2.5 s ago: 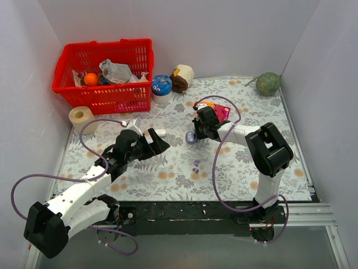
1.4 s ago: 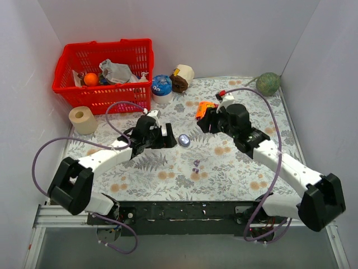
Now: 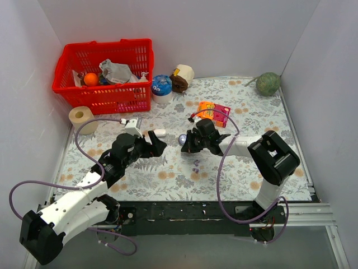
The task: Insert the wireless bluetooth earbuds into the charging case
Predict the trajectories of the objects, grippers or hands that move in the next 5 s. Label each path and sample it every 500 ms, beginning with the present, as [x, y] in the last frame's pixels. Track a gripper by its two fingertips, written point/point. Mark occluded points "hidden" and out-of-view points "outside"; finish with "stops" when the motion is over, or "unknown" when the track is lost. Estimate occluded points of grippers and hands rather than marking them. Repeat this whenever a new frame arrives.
purple charging case: [183, 140] [184, 139] [184, 139] [184, 139] hidden hidden hidden hidden hidden [173, 148] [171, 150]
robot's left gripper: [150, 144]/[165, 144] [150, 145]/[165, 144] [150, 145]/[166, 144] [161, 145]/[178, 146] [174, 132]/[189, 139] [175, 135]/[190, 143] [175, 135]/[190, 142] [176, 136]/[188, 142] [171, 138]/[182, 144] [172, 147]/[179, 159] [170, 145]/[178, 159]
robot's right gripper: [182, 149]/[182, 149] [184, 149]/[184, 149] [188, 146]/[188, 146] [196, 144]/[201, 143] [203, 149]/[209, 146] [204, 151]/[209, 149] [204, 154]/[209, 151] [205, 153]/[210, 151] [206, 151]/[213, 148] [187, 139]/[199, 129] [169, 155]/[181, 143]

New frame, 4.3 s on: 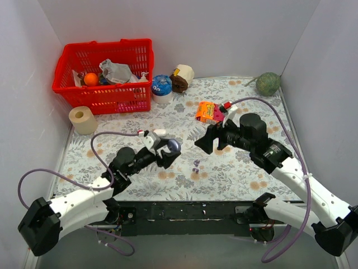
purple charging case: [174, 146] [172, 150] [169, 151] [168, 151] [168, 151] [168, 151] [169, 150] [171, 149] [172, 146] [173, 146] [181, 133]
robot's left gripper: [171, 141]/[180, 151] [171, 145]/[178, 159] [168, 145]/[176, 159] [167, 145]/[175, 158] [167, 145]/[175, 158] [168, 144]/[176, 157] [166, 144]/[175, 157] [167, 143]/[175, 156] [168, 141]/[177, 154] [168, 140]/[177, 153] [164, 135]/[180, 151]
robot's right gripper: [195, 142]/[208, 133] [171, 153]/[182, 141] [170, 153]/[183, 143] [172, 148]/[186, 140] [174, 143]/[189, 136] [167, 150]/[181, 141] [171, 144]/[185, 137] [174, 142]/[185, 135] [173, 142]/[179, 138] [177, 141]/[177, 141] [184, 123]/[184, 123]

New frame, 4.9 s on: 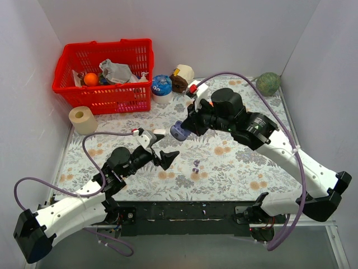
purple charging case: [180, 131] [187, 144] [181, 148] [178, 149] [178, 150] [173, 150] [164, 155] [162, 157] stops
robot's left gripper: [164, 136]/[179, 151] [175, 139]/[182, 157] [180, 142]/[183, 162] [181, 148]/[182, 159] [182, 151]/[183, 158] [178, 151]/[179, 157] [167, 157]/[169, 163] stops
robot's right gripper: [183, 124]/[183, 124] [188, 136]/[188, 136] [181, 140]/[181, 140] [178, 142]/[178, 142] [178, 142]/[178, 142] [182, 138]/[194, 123] [205, 168]/[210, 165] [195, 171]/[201, 167] [193, 168]/[197, 165] [194, 168]/[198, 165] [196, 168]/[196, 168]

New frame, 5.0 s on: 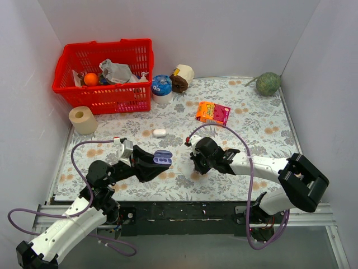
purple charging case: [163, 157] [163, 154] [178, 146] [178, 151] [176, 151] [176, 150] [175, 150] stops
purple earbud: hidden [192, 140] [195, 150] [188, 153] [184, 154] [182, 154] [180, 153] [177, 153] stops
robot's left gripper: [167, 159]/[168, 165] [168, 156]/[169, 161] [180, 150]/[181, 155] [180, 156]/[179, 162] [179, 154]/[179, 160] [179, 153]/[178, 160] [179, 153]/[178, 160] [179, 154]/[178, 160] [179, 153]/[178, 159] stops
robot's right gripper: [196, 168]/[196, 168] [194, 139]/[194, 139] [199, 149]/[199, 149] [188, 150]/[188, 150] [186, 152]/[186, 152] [184, 153]/[184, 153] [182, 151]/[182, 151] stops

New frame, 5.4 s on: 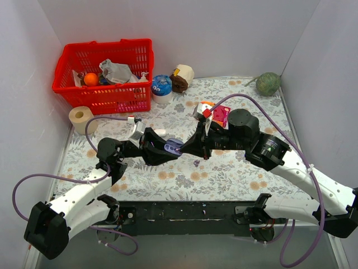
purple charging case: [174, 147] [173, 148] [173, 146] [165, 153] [159, 158] stops
purple earbud: [177, 150] [176, 151] [176, 150] [169, 156] [162, 162] stops
robot's left gripper: [178, 149]/[177, 155] [177, 150]/[177, 156] [177, 147]/[177, 154] [171, 153]/[170, 160] [163, 160]/[163, 168] stops
robot's right gripper: [180, 149]/[180, 149] [177, 150]/[177, 150] [179, 149]/[183, 141] [197, 153]/[201, 150] [200, 162]/[204, 161] [196, 161]/[202, 158] [194, 161]/[200, 159] [196, 160]/[197, 159] [198, 157]/[198, 157] [196, 156]/[202, 153] [198, 156]/[205, 154]

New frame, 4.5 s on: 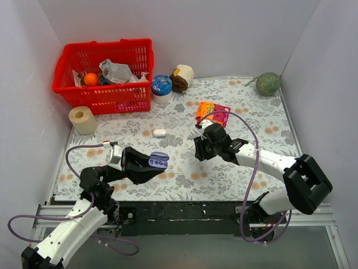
purple earbud: hidden hidden hidden hidden hidden hidden [197, 159] [195, 158] [190, 156] stops
robot's right gripper: [196, 155]/[202, 152] [198, 156]/[205, 154] [200, 154]/[200, 154] [190, 152]/[190, 152] [195, 158]/[197, 157] [195, 154]/[201, 151] [203, 159]/[203, 159] [197, 159]/[197, 159] [186, 157]/[188, 156] [192, 151]/[192, 151] [188, 149]/[188, 149]

